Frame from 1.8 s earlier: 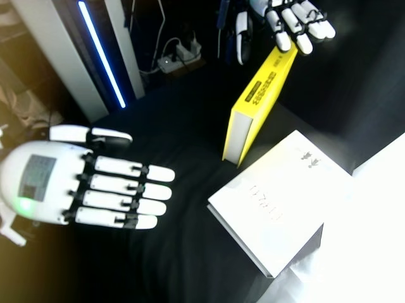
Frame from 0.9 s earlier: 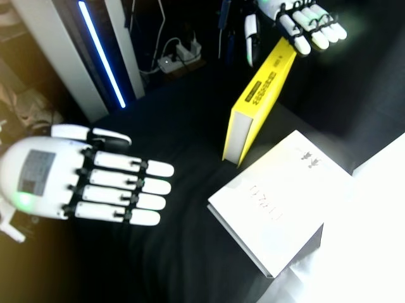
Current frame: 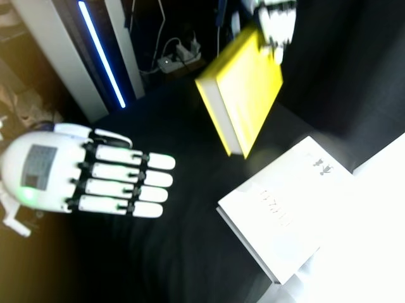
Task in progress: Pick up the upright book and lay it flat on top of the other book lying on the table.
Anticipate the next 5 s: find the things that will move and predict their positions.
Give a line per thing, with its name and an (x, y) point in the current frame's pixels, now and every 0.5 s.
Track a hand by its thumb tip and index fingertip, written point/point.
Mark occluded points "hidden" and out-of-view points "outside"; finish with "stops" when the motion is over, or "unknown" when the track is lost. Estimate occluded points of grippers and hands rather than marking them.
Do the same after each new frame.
yellow book: (242, 90) (223, 65) (240, 86) (244, 101) (247, 98) (242, 98) (228, 101) (220, 100) (218, 94) (212, 88) (205, 83)
left robot hand: (131, 143)/(175, 163) (140, 95)/(188, 96) (165, 85)/(219, 79) (166, 82)/(225, 75) (154, 68)/(211, 53) (153, 54)/(206, 29) (181, 71)/(235, 49) (192, 85)/(220, 77) (190, 84)/(212, 82) (180, 81)/(201, 80) (160, 73)/(183, 69)
right robot hand: (238, 44)/(265, 54) (231, 13)/(254, 23) (238, 36)/(267, 45) (240, 50)/(270, 60) (243, 47)/(274, 57) (239, 47)/(269, 58) (224, 43)/(249, 55) (217, 40)/(237, 52) (212, 32)/(227, 39) (209, 27)/(221, 29) outside

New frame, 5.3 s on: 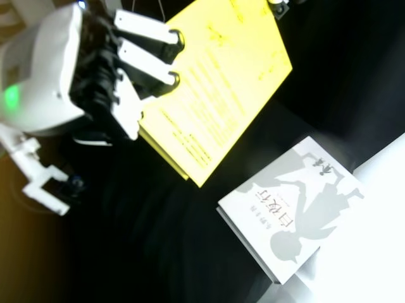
yellow book: (203, 81) (225, 105) (238, 131) (243, 151) (253, 164) (251, 188) (255, 194) (258, 188) (262, 181) (270, 202) (280, 231)
white book: (294, 204) (294, 204) (294, 204) (296, 206) (299, 209) (299, 209) (299, 209) (300, 209) (302, 208) (305, 206) (309, 203)
left robot hand: (149, 64)/(175, 55) (172, 84)/(200, 71) (195, 110)/(222, 98) (210, 136)/(237, 127) (218, 153)/(247, 142) (216, 182)/(244, 178) (216, 191)/(243, 193) (204, 185)/(244, 204) (191, 180)/(244, 216) (199, 181)/(255, 219) (213, 184)/(269, 220)

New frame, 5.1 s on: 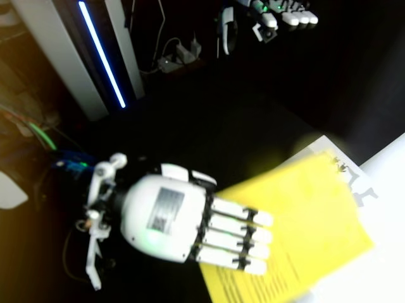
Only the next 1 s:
left robot hand: (216, 184)/(272, 220) (196, 152)/(253, 179) (159, 91)/(222, 108)

